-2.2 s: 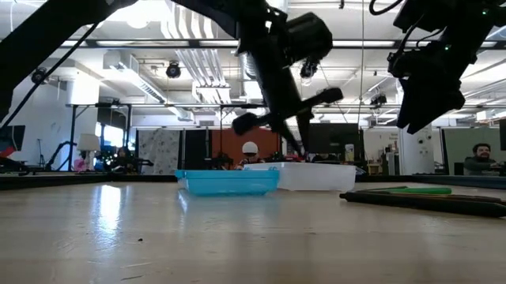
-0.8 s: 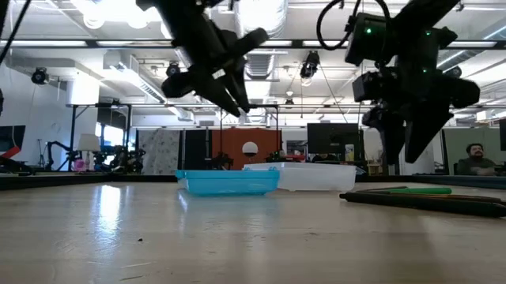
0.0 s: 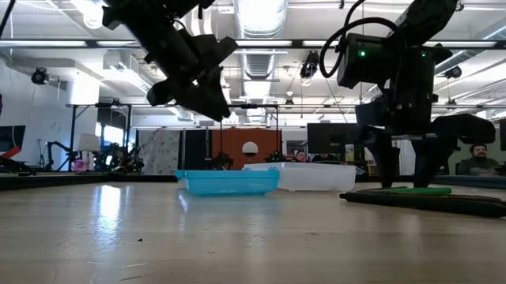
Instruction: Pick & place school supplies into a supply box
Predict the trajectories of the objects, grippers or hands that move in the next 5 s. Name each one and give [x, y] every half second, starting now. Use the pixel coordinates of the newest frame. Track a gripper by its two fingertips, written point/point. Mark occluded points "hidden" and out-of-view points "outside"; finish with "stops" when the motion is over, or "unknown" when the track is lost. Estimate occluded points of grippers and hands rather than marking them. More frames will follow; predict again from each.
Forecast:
slim dark pen: [381, 190] [384, 190] [387, 189] [357, 121] [323, 148] hidden hidden hidden hidden hidden hidden
black marker pen: [423, 204] [423, 204] [423, 204] [423, 204] [423, 204] [423, 204] [423, 204] [423, 204] [422, 204] [414, 196] [379, 157]
robot's left gripper: [225, 117]/[231, 114] [225, 117]/[231, 115] [225, 117]/[231, 115] [229, 114]/[235, 111] [236, 108]/[241, 104] [264, 88]/[266, 84] [365, 99]/[364, 97] [412, 142]/[407, 144] [419, 172]/[414, 177] [383, 211]/[378, 215] [364, 215]/[364, 215]
robot's right gripper: [415, 200]/[388, 195] [413, 207]/[402, 205] [410, 192]/[409, 192] [349, 112]/[349, 112] [305, 139]/[312, 148] [350, 97]/[351, 109] [393, 73]/[392, 87] [400, 75]/[398, 89] [402, 77]/[400, 90] stops

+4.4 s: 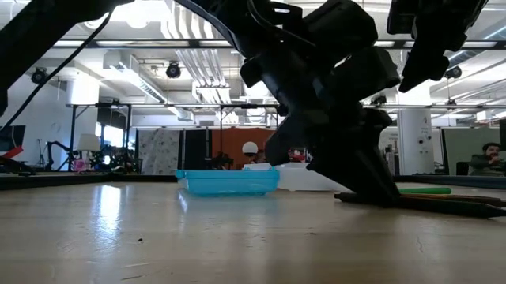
black marker pen: [421, 204] [386, 165] [351, 125] [327, 110] [320, 132] [313, 154] [309, 170] [309, 176] [310, 181] stops
robot's left gripper: [396, 207]/[391, 211] [368, 217]/[367, 218] [364, 145]/[365, 144] [314, 111]/[315, 111] [297, 125]/[298, 125] [302, 144]/[303, 144] [303, 165]/[304, 164] [293, 176]/[297, 174] [298, 146]/[305, 143] [283, 96]/[290, 93] [281, 78]/[288, 74]
robot's right gripper: [404, 78]/[401, 91] [404, 78]/[401, 91] [399, 64]/[397, 76] [396, 61]/[397, 70] [392, 64]/[396, 72] [393, 72]/[398, 79] [395, 79]/[400, 85] [395, 79]/[400, 85] [399, 88]/[402, 94] [404, 124]/[396, 128] [427, 184]/[406, 183]

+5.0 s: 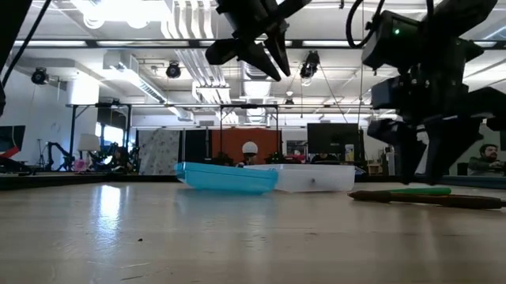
green pen: [413, 192] [412, 175] [411, 158] [359, 140] [318, 148] hidden hidden hidden hidden hidden hidden
red pen with black grip: [428, 199] [428, 199] [428, 199] [428, 199] [428, 199] [428, 199] [428, 199] [428, 199] [427, 199] [426, 199] [419, 168]
robot's left gripper: [281, 78]/[288, 74] [274, 93]/[280, 90] [281, 89]/[288, 86] [287, 79]/[293, 75] [279, 78]/[285, 74] [333, 75]/[337, 71] [405, 121]/[409, 120] [412, 177]/[415, 180] [398, 189]/[400, 192] [377, 205]/[376, 208] [374, 195]/[374, 195]
robot's right gripper: [427, 184]/[406, 183] [421, 207]/[405, 205] [438, 196]/[436, 196] [363, 132]/[363, 133] [302, 158]/[304, 161] [330, 119]/[331, 123] [377, 107]/[377, 115] [388, 113]/[389, 121] [391, 117]/[391, 124] [393, 121]/[393, 128] [387, 110]/[388, 119]

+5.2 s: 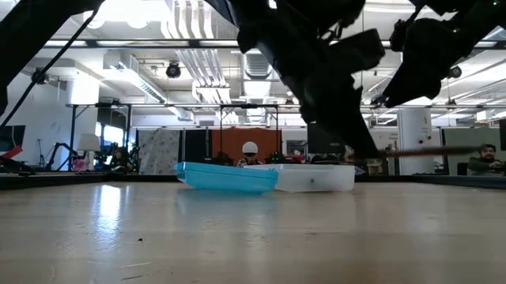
red pen with black grip: [416, 153] [345, 121] [308, 119] [297, 128] [291, 155] [288, 166] hidden hidden hidden hidden hidden
robot's left gripper: [376, 158]/[376, 158] [335, 116]/[336, 116] [308, 111]/[310, 111] [299, 114]/[300, 113] [292, 151]/[293, 150] [286, 165]/[292, 162] [285, 165]/[293, 160] [274, 125]/[283, 121] [202, 111]/[212, 109] [155, 122]/[166, 120] [131, 143]/[142, 140]
robot's right gripper: [384, 97]/[386, 107] [386, 77]/[393, 85] [392, 85]/[399, 91] [392, 85]/[399, 91] [394, 95]/[401, 101] [393, 95]/[401, 101] [394, 95]/[401, 102] [394, 95]/[401, 102] [392, 95]/[400, 102] [370, 116]/[380, 123] [368, 115]/[377, 122]

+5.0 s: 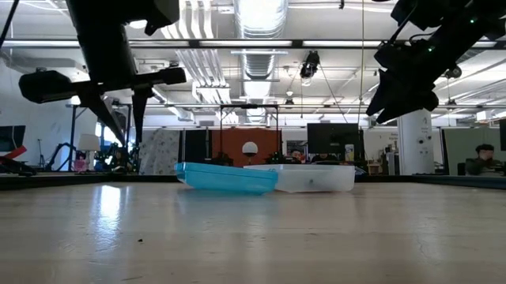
clear supply box with blue lid: [265, 178] [265, 178] [265, 178] [265, 178] [265, 178] [265, 178] [265, 178] [265, 178] [265, 178] [273, 173] [273, 157]
black marker pen: [310, 181] [310, 181] [310, 181] [310, 181] [310, 181] [310, 181] [310, 181] [310, 181] [310, 181] [310, 181] [288, 181]
robot's left gripper: [131, 143]/[142, 140] [125, 148]/[137, 145] [131, 175]/[143, 171] [122, 182]/[135, 178] [109, 195]/[123, 192] [112, 204]/[125, 201] [145, 200]/[156, 196] [157, 198]/[157, 198] [175, 191]/[175, 191] [192, 175]/[192, 175] [221, 140]/[221, 140]
robot's right gripper: [368, 115]/[377, 122] [367, 120]/[376, 126] [367, 132]/[375, 137] [362, 139]/[363, 140] [361, 149]/[362, 149] [346, 155]/[347, 156] [342, 160]/[343, 161] [343, 161]/[344, 162] [334, 154]/[335, 155] [337, 165]/[338, 166] [340, 168]/[341, 169]

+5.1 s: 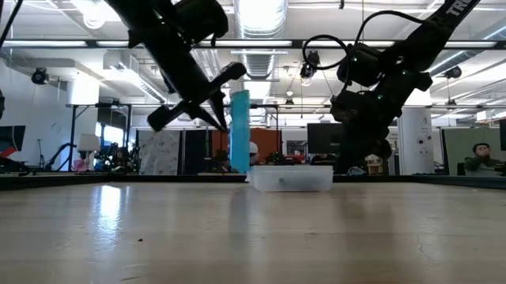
clear supply box with blue lid: [273, 154] [282, 163] [291, 171] [292, 171] [291, 171] [289, 171] stops
robot's left gripper: [227, 132]/[228, 132] [238, 125]/[238, 125] [275, 144]/[275, 144] [290, 147]/[290, 147] [288, 156]/[289, 156] [289, 156]/[289, 156] [283, 110]/[283, 110] [255, 43]/[255, 43] [243, 6]/[243, 6] [226, 15]/[226, 15] [222, 32]/[222, 31]
robot's right gripper: [338, 167]/[339, 168] [347, 158]/[347, 159] [370, 160]/[370, 160] [350, 156]/[351, 157] [326, 167]/[327, 168] [320, 173]/[321, 174] [334, 120]/[335, 122] [397, 83]/[397, 84] [415, 54]/[415, 55] [416, 55]/[416, 57] [424, 83]/[424, 85]

